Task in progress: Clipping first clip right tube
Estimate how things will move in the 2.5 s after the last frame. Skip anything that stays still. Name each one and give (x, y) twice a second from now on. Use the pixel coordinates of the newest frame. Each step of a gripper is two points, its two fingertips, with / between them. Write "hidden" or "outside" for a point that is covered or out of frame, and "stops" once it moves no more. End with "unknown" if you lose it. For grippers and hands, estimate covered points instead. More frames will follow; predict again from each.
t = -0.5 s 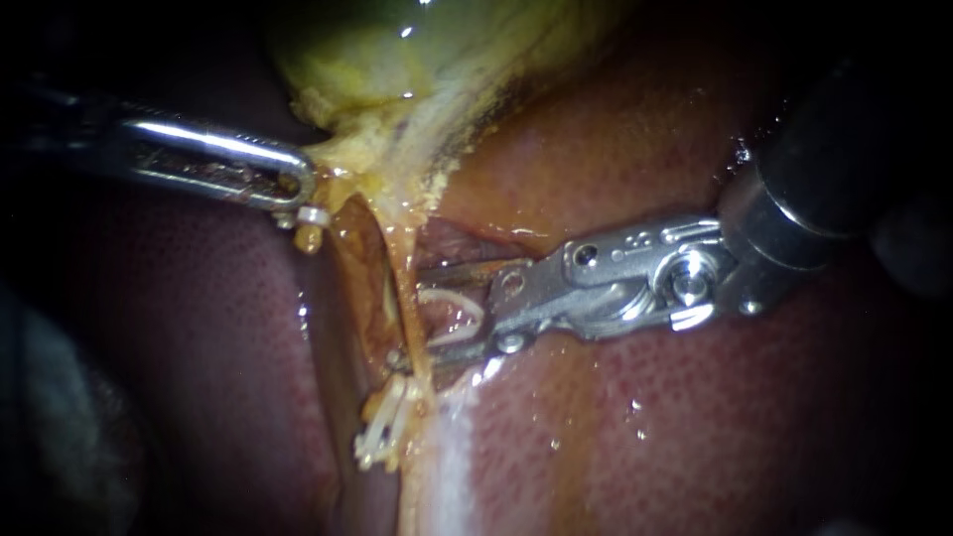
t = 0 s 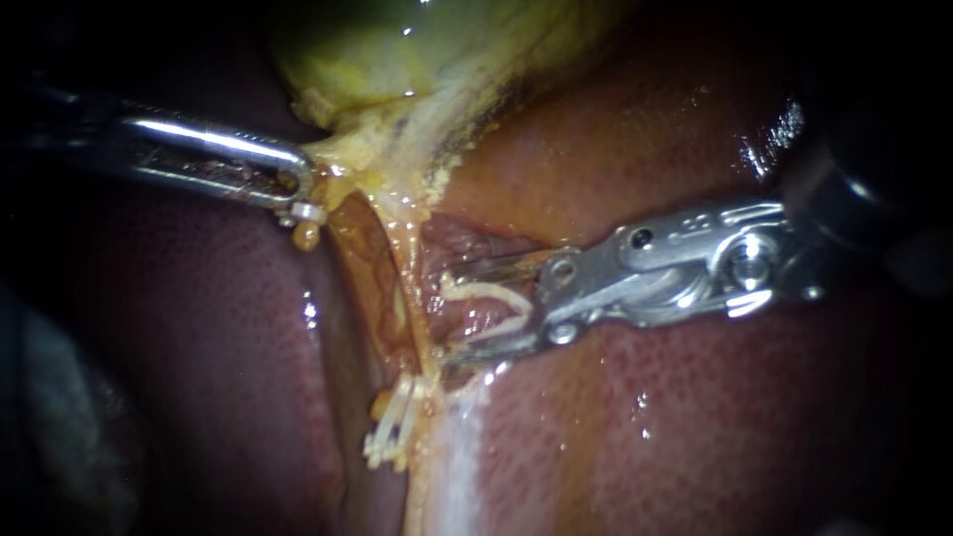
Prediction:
white surgical clip: (484, 316) (485, 339) (434, 345) (400, 376) (378, 403) (364, 396)
thin tan tissue tube: (417, 317) (416, 319) (415, 321) (408, 323) (391, 326) (383, 326)
right gripper: (447, 277)/(436, 356) (442, 298)/(432, 385) (396, 304)/(380, 385) (361, 338)/(346, 414) (330, 374)/(324, 439) (310, 384)/(311, 416)

